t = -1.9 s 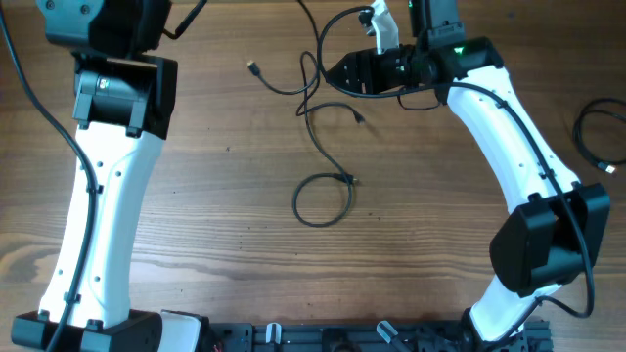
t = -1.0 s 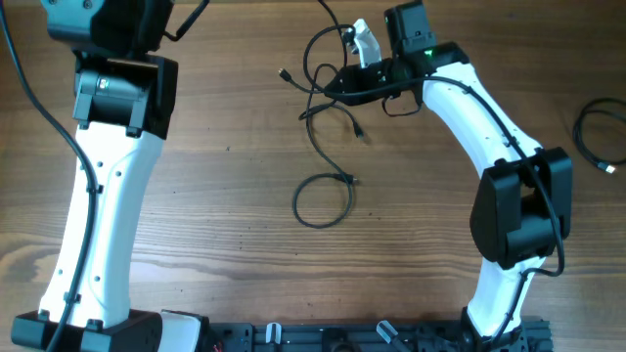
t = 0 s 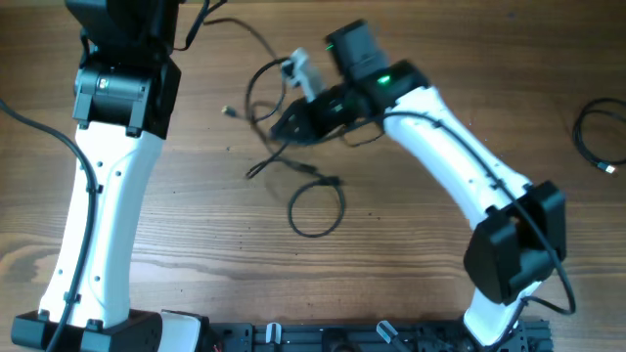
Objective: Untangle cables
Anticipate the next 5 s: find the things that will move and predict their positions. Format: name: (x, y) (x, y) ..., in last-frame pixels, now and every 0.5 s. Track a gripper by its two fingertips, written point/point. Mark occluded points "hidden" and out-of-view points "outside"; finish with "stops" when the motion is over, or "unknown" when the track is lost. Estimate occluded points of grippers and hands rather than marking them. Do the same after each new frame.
black cable with small plugs: (274, 140) (305, 112) (380, 61) (435, 41) (387, 64) (390, 68) (390, 70) (390, 70) (390, 70) (390, 66) (390, 54)
black cable with curled end: (290, 142) (285, 124) (322, 109) (354, 112) (352, 131) (358, 124) (362, 128) (364, 131) (364, 131) (363, 126) (361, 99)
robot's left gripper: outside outside (217, 76)/(217, 76) (227, 99)/(228, 98) (242, 99)/(279, 84) (277, 59)/(314, 56) (340, 80)/(369, 83) (324, 91)/(344, 97) (354, 106)/(367, 116) (363, 114)/(370, 119) (347, 112)/(348, 112)
robot's right gripper: (268, 138)/(269, 138) (290, 102)/(290, 101) outside outside outside (422, 4)/(422, 4) (422, 5)/(422, 5) (421, 6)/(421, 6) (420, 7)/(420, 8) (416, 7)/(416, 7) outside

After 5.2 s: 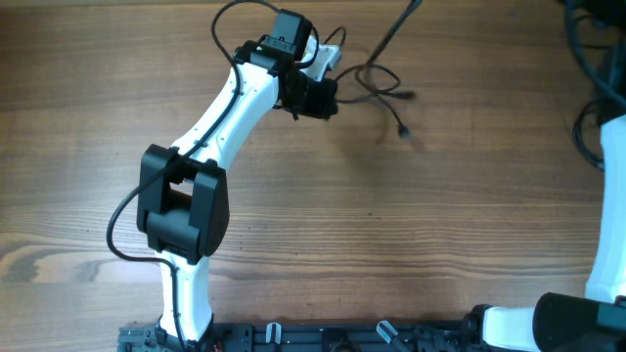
black cable with small plugs: (389, 49) (405, 39) (425, 44) (403, 61) (410, 56) (417, 52) (435, 66) (456, 88) (431, 73) (395, 48) (380, 26)
black cable with curled end: (360, 88) (351, 84) (362, 90) (385, 106) (400, 119) (416, 132) (412, 130) (401, 121) (369, 102) (331, 81) (297, 67)
robot's left gripper: (332, 109)/(333, 109) (303, 116)/(303, 116) (350, 127)/(350, 127) (377, 138)/(377, 138) (386, 137)/(387, 137) (415, 163)/(416, 163) (408, 169)/(409, 169) (377, 151)/(377, 151) (289, 111)/(289, 111) (245, 104)/(246, 104) (243, 105)/(243, 105)
robot's right gripper: outside outside outside outside outside outside outside (566, 27)/(567, 28) (529, 61)/(529, 61) outside outside

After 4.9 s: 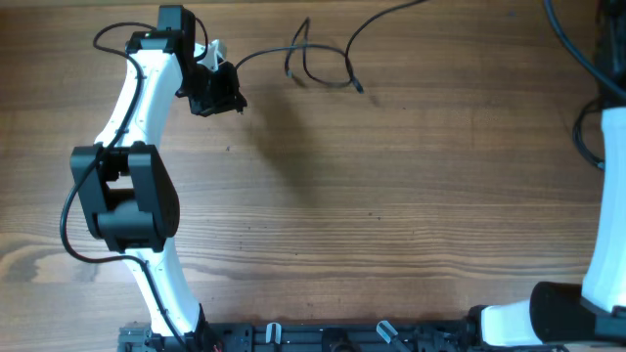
black cable with small plugs: (367, 27) (433, 20) (549, 86) (595, 99) (573, 60) (560, 50) stops
black cable with curled end: (301, 65) (282, 76) (274, 79) (287, 79) (299, 80) (299, 80) (302, 83) (296, 87) (281, 89) stops
robot's left gripper: (244, 104)/(244, 104) (220, 116)/(220, 116) (193, 118)/(193, 117) (229, 112)/(229, 112) (241, 111)/(242, 111) (241, 111)/(242, 111) (244, 111)/(246, 111) (246, 119)/(287, 107) (218, 106)/(259, 90) (143, 85)/(184, 59) (139, 87)/(180, 61)
robot's right gripper: outside outside outside outside outside outside/(606, 9) (498, 20)/(533, 45) (396, 43)/(432, 54) (321, 46)/(357, 35) (275, 70)/(292, 33) (271, 81)/(284, 44)

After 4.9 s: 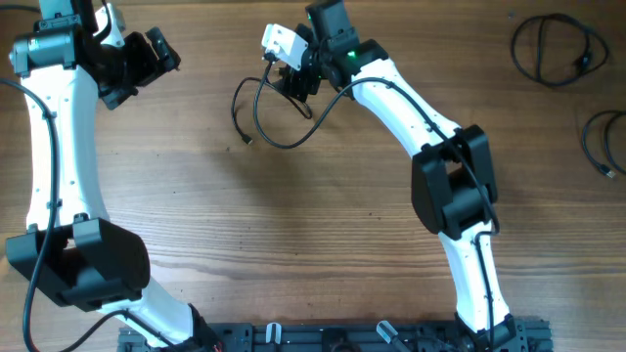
black cable with curled end: (278, 93) (276, 92) (273, 89) (273, 97) (278, 103) (288, 101) (299, 99) (343, 96) (438, 90) (515, 90) (523, 110)
robot's left gripper: (139, 87)/(180, 60) (140, 91)/(181, 64) (140, 91)/(181, 64) (144, 95)/(184, 68) (143, 94)/(183, 67) (121, 100)/(159, 70) (121, 102)/(159, 72) (148, 95)/(189, 69) (206, 88)/(250, 72) (262, 82)/(309, 76) (266, 81)/(313, 75)
robot's right gripper: (274, 84)/(286, 46) (268, 59)/(280, 39) (289, 72)/(292, 70) (285, 62)/(288, 61) (256, 103)/(290, 78) (266, 102)/(300, 74) (287, 103)/(287, 102) (355, 58)/(355, 58) (485, 62)/(486, 62) (528, 81)/(529, 81) (528, 101)/(528, 101)

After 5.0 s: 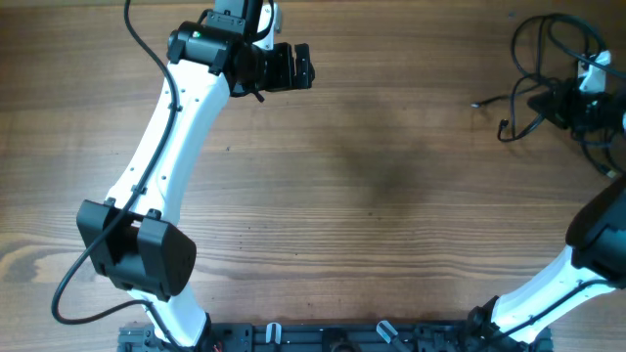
black cable with curled end: (523, 110) (532, 128) (536, 136) stops
robot's right gripper: (528, 101)/(528, 101) (542, 120)/(569, 155) (549, 115)/(580, 149) (547, 59)/(602, 74) (445, 80)/(499, 72) (451, 76)/(498, 97) (464, 64)/(512, 88) (463, 111)/(517, 114) (454, 171)/(510, 160) (444, 181)/(494, 175) (442, 183)/(492, 177)

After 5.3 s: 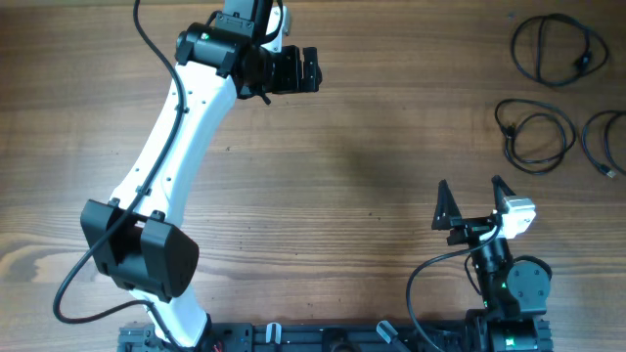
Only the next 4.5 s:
robot's left gripper: (273, 82)/(320, 78) (271, 90)/(319, 85) (259, 68)/(309, 67) (206, 97)/(258, 99) (161, 155)/(213, 155) (156, 178)/(209, 178) (163, 187)/(214, 186) stops

